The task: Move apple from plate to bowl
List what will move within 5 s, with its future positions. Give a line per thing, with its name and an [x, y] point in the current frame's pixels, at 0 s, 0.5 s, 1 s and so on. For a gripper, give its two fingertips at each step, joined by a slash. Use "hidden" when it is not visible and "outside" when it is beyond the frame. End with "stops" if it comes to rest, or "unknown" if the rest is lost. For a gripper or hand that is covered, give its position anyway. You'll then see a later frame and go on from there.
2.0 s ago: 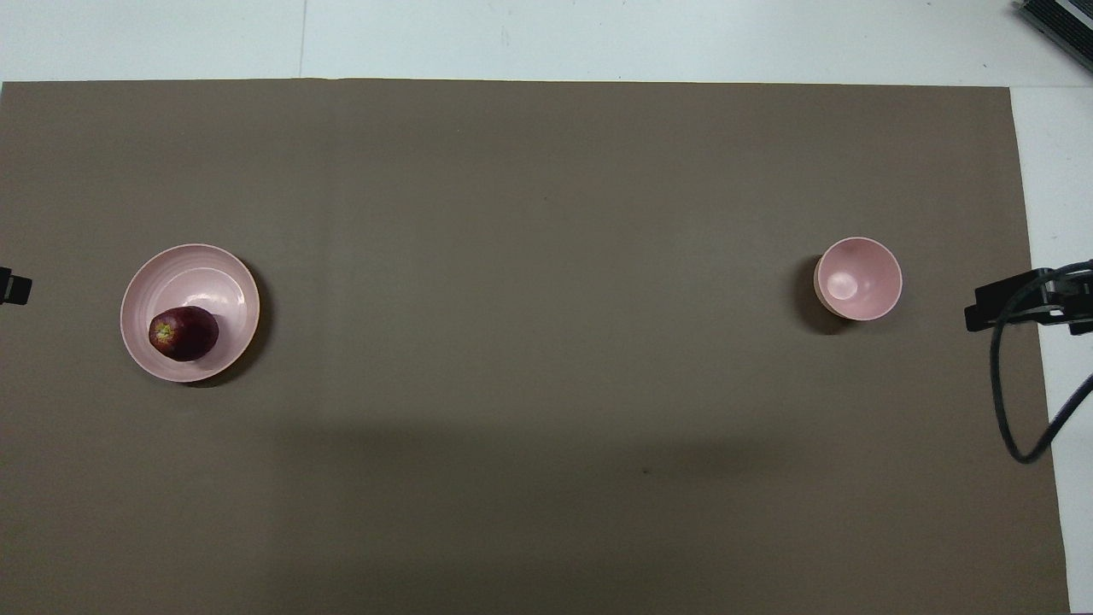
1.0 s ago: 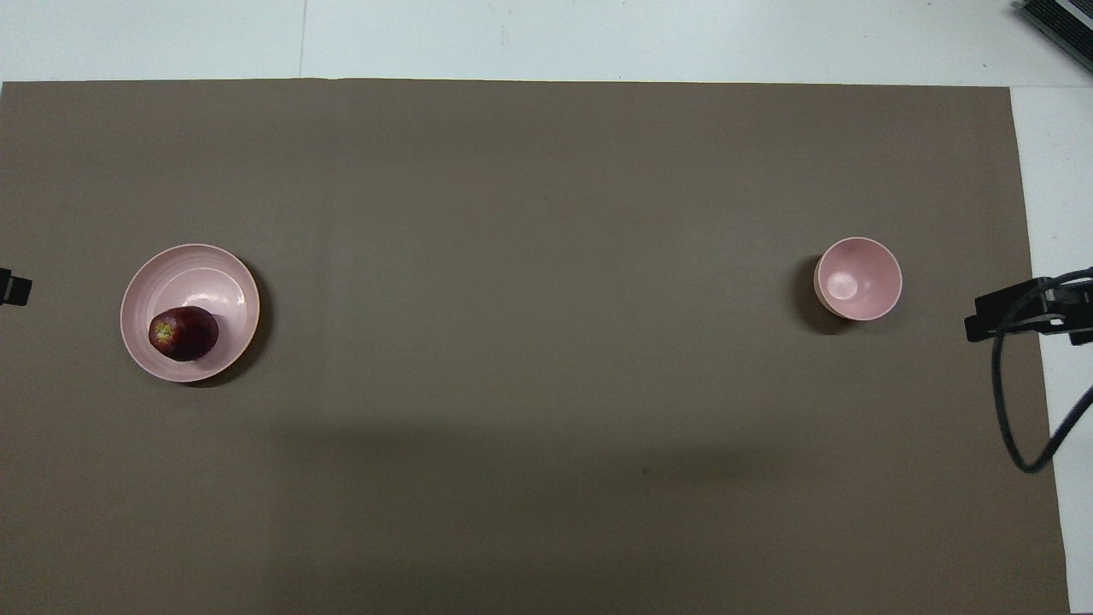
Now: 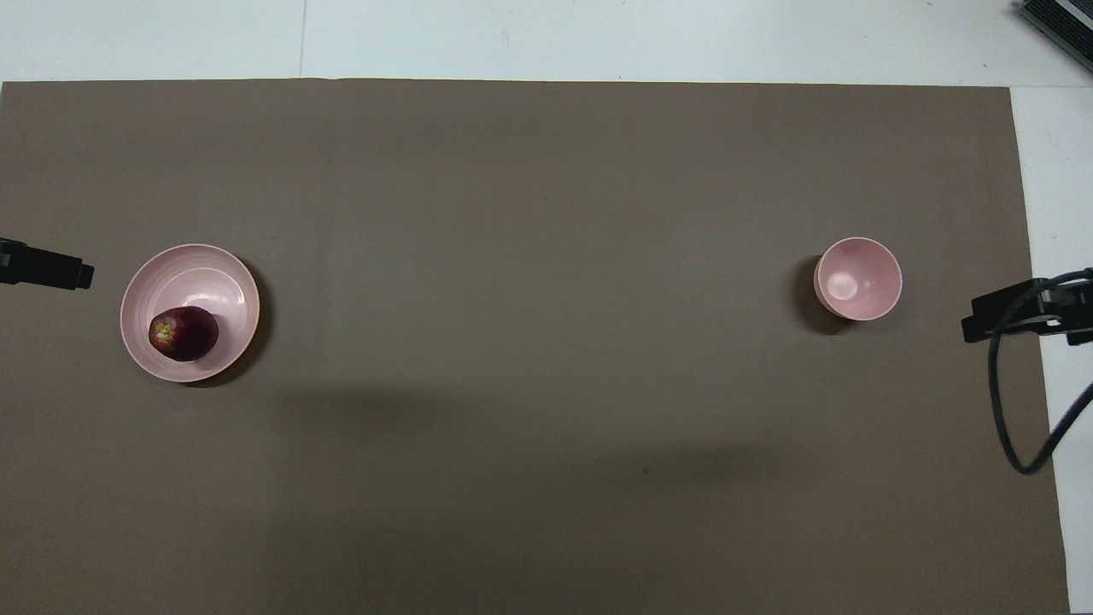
dark red apple: [183, 333] [183, 333] [183, 333] [182, 333] [180, 331] [179, 321] [212, 313] [298, 313] [372, 313] [407, 321] [435, 338]
robot's left gripper: [75, 275]/outside [153, 278]/[75, 265] [202, 304]/[135, 294] [205, 320]/[141, 313] [202, 328]/[152, 323] [197, 314]/[146, 309] [229, 307]/[180, 304] [325, 303]/[284, 305] [387, 297]/[352, 306] [415, 301]/[382, 311] [458, 330]/[421, 339]
robot's right gripper: [1068, 333]/[971, 330] [1068, 334]/[971, 331] [1063, 342]/[965, 333] [1007, 371]/[917, 343] [904, 390]/[828, 345] [763, 403]/[706, 343] [671, 399]/[635, 326] [573, 379]/[562, 297] [516, 369]/[521, 289] [479, 383]/[483, 307] [457, 387]/[464, 312]

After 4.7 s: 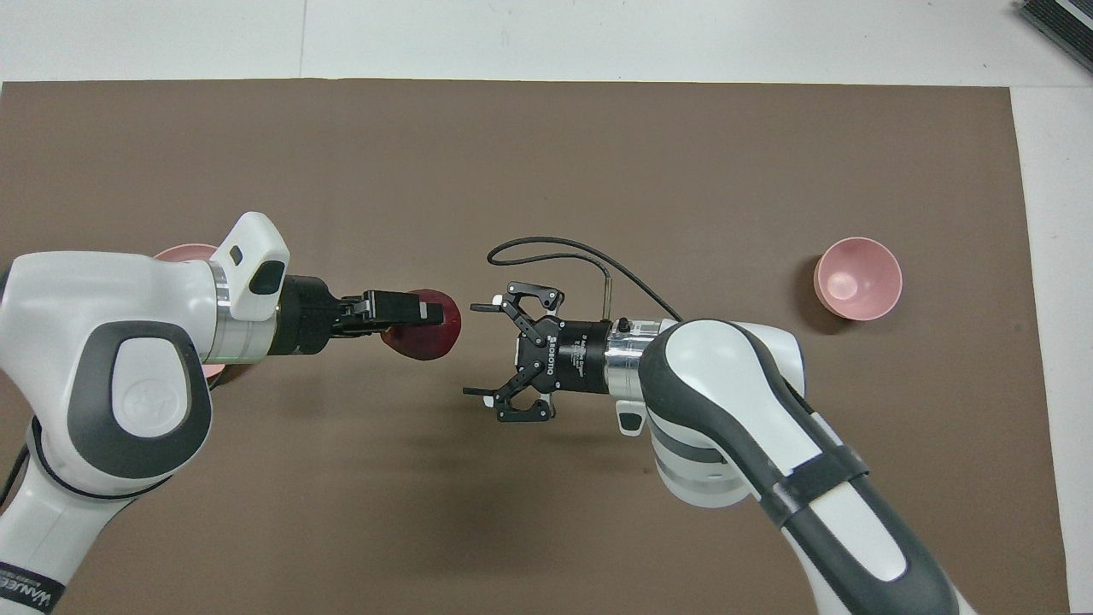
dark red apple: [420, 325] [443, 345] [452, 353] [455, 348] [483, 328] [546, 306] [626, 294] [736, 288] [847, 280] [876, 278] [861, 284]
robot's left gripper: [437, 311]/[402, 320] [468, 339]/[430, 348] [467, 338]/[429, 348] [469, 341]/[428, 351] [450, 338]/[398, 345] [334, 324]/[272, 323] [210, 282]/[135, 271] [107, 263]/[10, 243] [75, 291]/outside [59, 291]/outside [58, 290]/outside
robot's right gripper: [466, 387]/[472, 312] [452, 389]/[459, 313] [445, 385]/[450, 320] [446, 383]/[451, 318] [470, 365]/[476, 301] [542, 333]/[540, 272] [638, 322]/[621, 263] [761, 298]/[723, 253] [885, 276]/[833, 250] [905, 275]/[853, 255] [886, 289]/[838, 270]

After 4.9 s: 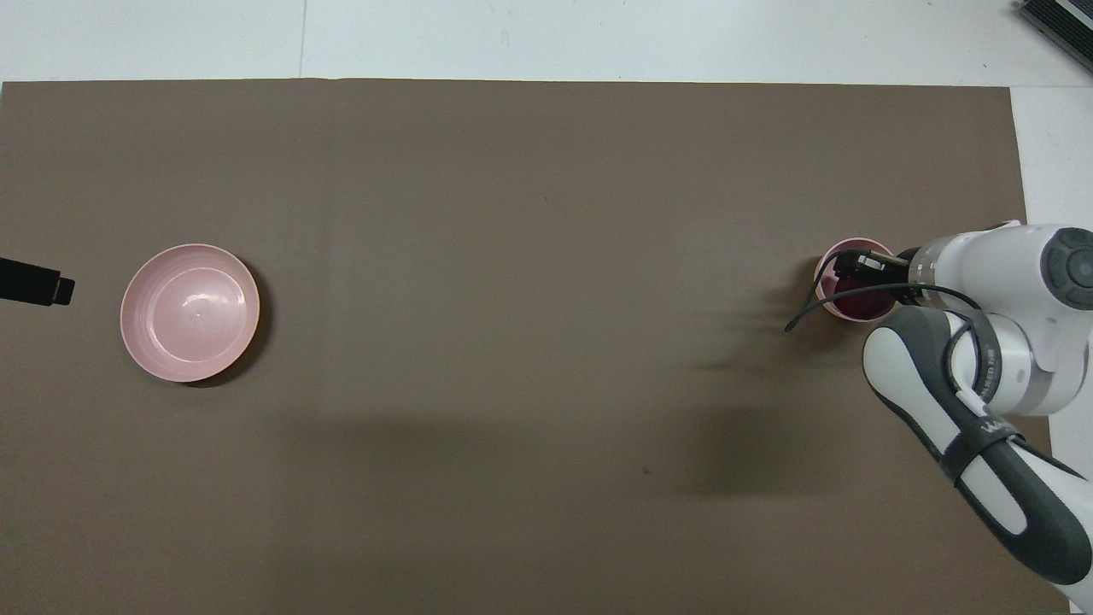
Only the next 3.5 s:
robot's right gripper: [889, 289]/[841, 270] [907, 281]/[846, 259] [958, 282]/[884, 269] [1009, 315]/[920, 305] [1047, 333]/[952, 321] [1048, 324]/[953, 315] [1046, 306]/[951, 299] [1043, 309]/[947, 302]

